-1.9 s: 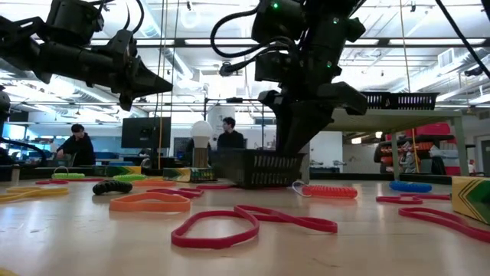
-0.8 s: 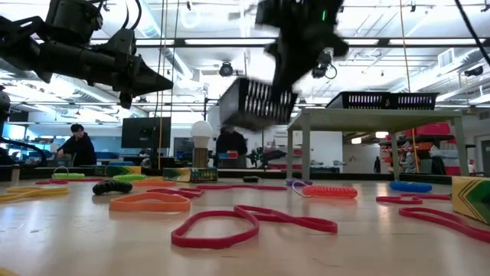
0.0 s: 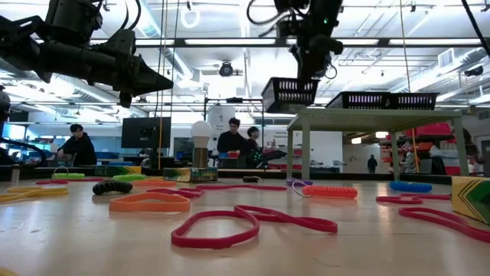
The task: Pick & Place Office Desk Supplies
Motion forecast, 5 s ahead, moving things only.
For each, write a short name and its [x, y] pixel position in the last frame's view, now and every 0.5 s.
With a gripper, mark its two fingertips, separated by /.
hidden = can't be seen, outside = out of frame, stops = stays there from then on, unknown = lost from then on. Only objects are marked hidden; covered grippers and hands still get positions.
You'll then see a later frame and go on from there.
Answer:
black plastic basket: [290, 95] [303, 102] [309, 103] [311, 104] stops
robot's left gripper: [173, 85]/[173, 85] [173, 85]/[173, 85] [173, 85]/[173, 85] [173, 85]/[173, 84] [173, 85]/[173, 84] [173, 85]/[173, 84] [173, 85]/[173, 84] [173, 85]/[173, 85] [178, 79]/[178, 79] [202, 67]/[202, 64] [211, 47]/[211, 47]
robot's right gripper: [300, 90]/[300, 90] [312, 96]/[312, 96] [317, 97]/[316, 97] [323, 96]/[320, 95] [329, 67]/[331, 69] [310, 92]/[311, 92] [319, 104]/[320, 104] [319, 99]/[319, 99] [276, 63]/[276, 63] [292, 44]/[293, 45] [294, 45]/[295, 46]

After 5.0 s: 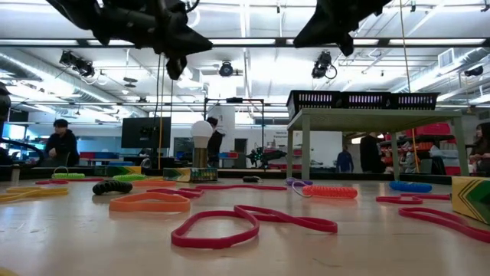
black spiral wrist coil: [113, 187] [113, 187] [113, 187] [113, 187] [113, 187] [113, 188] [130, 178] [197, 114] [239, 89] [259, 77] [268, 67]
robot's left gripper: [211, 47]/[211, 47] [191, 67]/[191, 66] [159, 83]/[159, 80] [111, 113]/[111, 105] [118, 152]/[119, 138] [108, 193]/[113, 187] [125, 172]/[125, 172] [199, 106]/[199, 106] [240, 94]/[240, 93] [248, 91]/[248, 90] [247, 90]/[249, 84]
robot's right gripper: [294, 45]/[295, 46] [307, 51]/[308, 53] [330, 53]/[330, 54] [329, 56]/[329, 56] [329, 57]/[329, 57] [331, 58]/[331, 59] [331, 57]/[330, 58] [315, 55]/[315, 56] [276, 76]/[283, 86] [255, 70]/[263, 83] [258, 72]/[259, 74]

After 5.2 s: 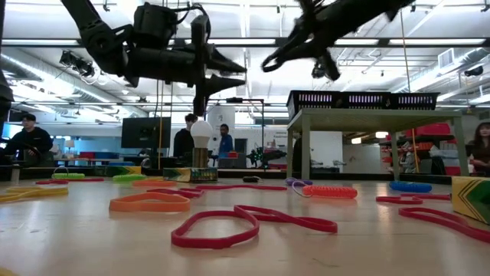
black spiral wrist coil: [272, 63] [338, 74] [391, 88] [390, 102] hidden hidden hidden hidden hidden hidden hidden
red rubber band: [415, 199] [415, 199] [415, 199] [415, 199] [415, 199] [415, 199] [415, 199] [415, 199] [415, 199] [415, 199] [411, 173]
robot's left gripper: [245, 80]/[246, 69] [239, 71]/[240, 62] [240, 68]/[240, 67] [240, 68]/[241, 67] [239, 61]/[239, 60] [225, 68]/[225, 68] [222, 77]/[222, 75] stops
robot's right gripper: [276, 56]/[277, 59] [368, 40]/[370, 41] [391, 93]/[393, 93] [388, 103]/[397, 99] [383, 74]/[389, 73] [362, 43]/[363, 43] [351, 72]/[352, 78] [408, 154]/[394, 156] [426, 193]/[415, 191] [441, 206]/[432, 204] [413, 139]/[413, 139]

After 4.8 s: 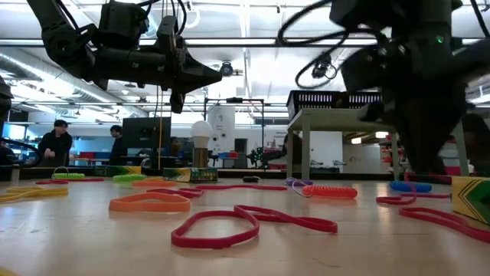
red rubber band: [416, 191] [399, 138] [342, 54] [320, 38] [353, 79] [358, 97] hidden hidden hidden hidden hidden
robot's left gripper: [222, 77]/[222, 76] [222, 79]/[222, 78] [222, 79]/[222, 78] [221, 81]/[221, 80] [221, 82]/[221, 81] [221, 82]/[221, 81] [222, 75]/[222, 74] [221, 67]/[221, 66] [227, 54]/[227, 54] [225, 82]/[225, 82] [232, 96]/[232, 95]
robot's right gripper: [423, 171]/[422, 171] [389, 90]/[389, 90] [338, 28]/[338, 29] [318, 6]/[318, 6] [345, 62]/[345, 62] [351, 91]/[354, 90] [345, 83]/[354, 82] [339, 57]/[340, 57] [343, 21]/[343, 21] [346, 13]/[347, 13] [435, 58]/[434, 63]

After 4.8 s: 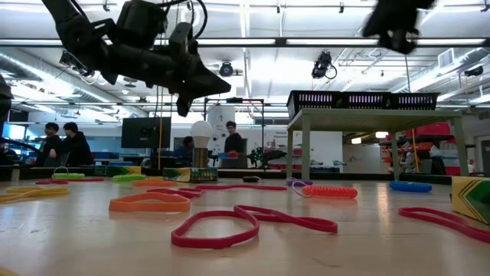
Crayola crayon box: [479, 199] [479, 199] [479, 199] [478, 199] [476, 189] [456, 156] [404, 142] [373, 151] [370, 157] stops
robot's right gripper: [369, 36]/[369, 37] outside outside outside outside [470, 134]/[470, 134] [395, 106]/[395, 106] [370, 132]/[370, 132] [377, 138]/[372, 130] [380, 126]/[372, 113] [385, 80]/[381, 79]

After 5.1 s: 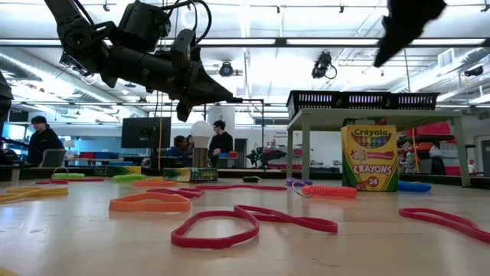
Crayola crayon box: [370, 157] [370, 157] [370, 157] [370, 157] [345, 63] [331, 61] [318, 75] [309, 87] [309, 92] stops
robot's right gripper: [375, 62]/[374, 67] [355, 64]/[354, 70] [366, 112]/[357, 116] [367, 136]/[362, 137] [352, 45]/[348, 50] [298, 14]/[299, 16] [308, 68]/[308, 68] [310, 82]/[309, 81] [308, 87]/[307, 87] stops

